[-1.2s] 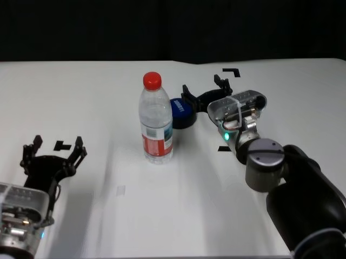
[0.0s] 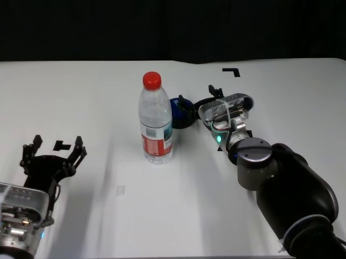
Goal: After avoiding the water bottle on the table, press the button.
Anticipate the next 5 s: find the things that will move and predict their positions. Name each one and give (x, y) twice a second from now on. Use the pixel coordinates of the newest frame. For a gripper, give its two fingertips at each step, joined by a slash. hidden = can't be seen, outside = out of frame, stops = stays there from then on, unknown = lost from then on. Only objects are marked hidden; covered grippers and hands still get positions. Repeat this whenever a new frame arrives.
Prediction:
robot's right gripper: (179, 94)/(208, 85) (180, 98)/(208, 90) (179, 102)/(207, 93) (181, 99)/(209, 90) (185, 89)/(214, 82) (192, 83)/(223, 76) (200, 83)/(232, 76) (207, 88)/(240, 81) (214, 96)/(247, 89) (217, 106)/(251, 99) (217, 118)/(250, 110)

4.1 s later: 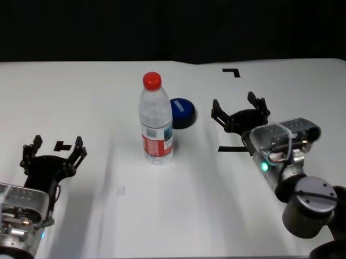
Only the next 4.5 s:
robot's right gripper: (215, 98)/(248, 91) (218, 109)/(252, 102) (215, 120)/(249, 112) (205, 128)/(239, 118) (200, 133)/(233, 123) (202, 135)/(234, 125) stops

